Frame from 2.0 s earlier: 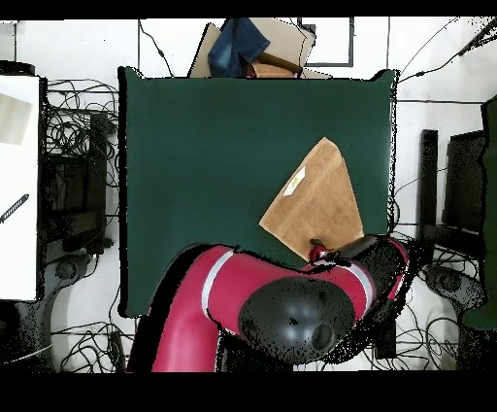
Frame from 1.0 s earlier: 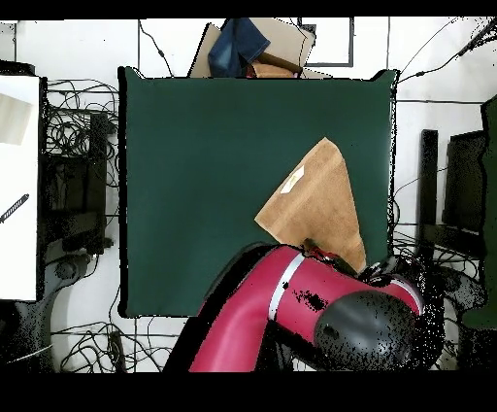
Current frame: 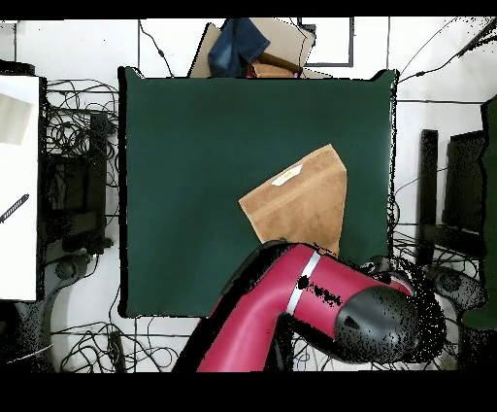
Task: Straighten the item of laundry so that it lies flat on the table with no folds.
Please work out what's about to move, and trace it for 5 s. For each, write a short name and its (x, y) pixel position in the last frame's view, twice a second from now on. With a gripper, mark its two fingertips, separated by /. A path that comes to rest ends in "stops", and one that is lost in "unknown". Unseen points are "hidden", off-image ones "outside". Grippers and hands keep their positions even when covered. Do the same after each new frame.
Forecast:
robot gripper: (280, 241)/(283, 239) (276, 240)/(278, 238) (269, 237)/(273, 235) stops

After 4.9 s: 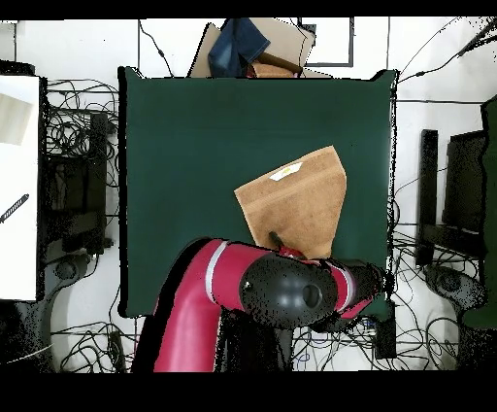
tan towel: (295, 210) (295, 210) (295, 210) (295, 210) (295, 210) (295, 209) (294, 204) (291, 197) (291, 196) (290, 194) (296, 197)
robot gripper: (269, 233)/(273, 231) (269, 233)/(273, 231) (269, 233)/(273, 231) (270, 233)/(273, 231) (270, 233)/(273, 231) (269, 230)/(272, 229) (265, 221)/(268, 219) (260, 208)/(263, 207) (260, 207)/(263, 205) (259, 204)/(262, 203) (267, 212)/(270, 211)

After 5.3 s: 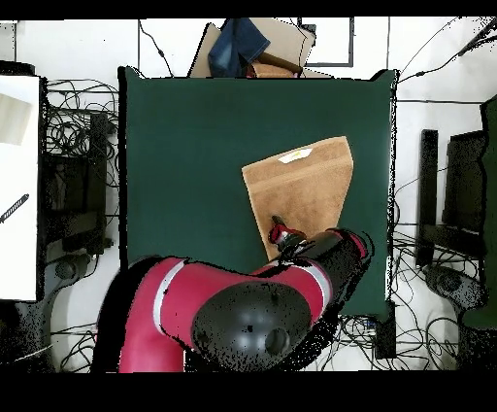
robot gripper: (273, 217)/(276, 215) (290, 229)/(293, 227) (306, 240)/(309, 238) (304, 238)/(306, 236) (300, 235)/(303, 233) stops

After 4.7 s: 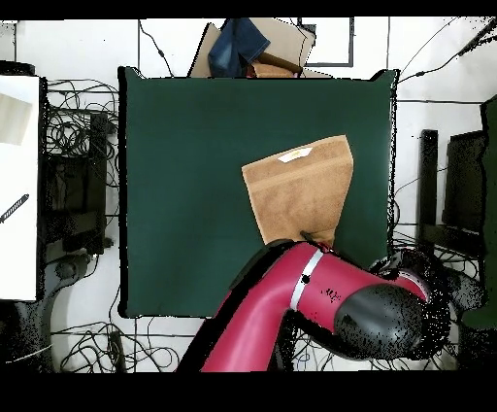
robot gripper: (301, 233)/(303, 231) (300, 233)/(302, 230) (299, 232)/(301, 230) (294, 232)/(296, 229) (276, 233)/(277, 230) (258, 234)/(259, 231) (263, 240)/(264, 237) (286, 266)/(288, 263) (302, 292)/(304, 289) (311, 300)/(313, 297) (313, 303)/(315, 300)

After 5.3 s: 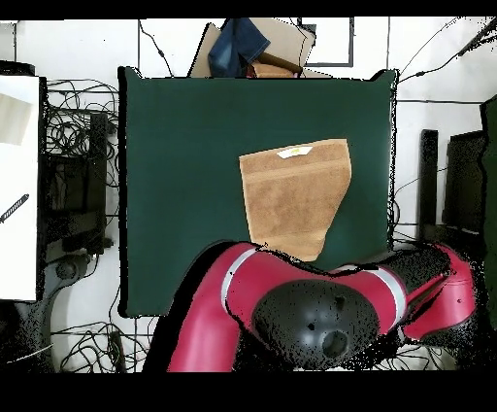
robot gripper: (315, 305)/(316, 302) (319, 305)/(321, 302) (321, 303)/(323, 300) (321, 299)/(323, 296) (320, 289)/(322, 286) (319, 282)/(321, 279) (318, 278)/(320, 275) (318, 275)/(319, 272) (322, 272)/(323, 269) (325, 272)/(326, 268) (325, 267)/(325, 264)

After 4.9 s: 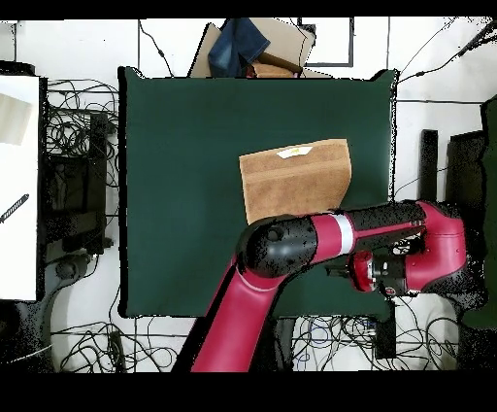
robot gripper: (326, 272)/(326, 268) (321, 257)/(322, 253) (311, 251)/(311, 248) (307, 253)/(308, 250) (308, 250)/(310, 247) (309, 245)/(311, 243) (313, 246)/(315, 244) (315, 249)/(318, 246) (312, 248)/(315, 246) (309, 247)/(311, 245) (306, 247)/(309, 245)

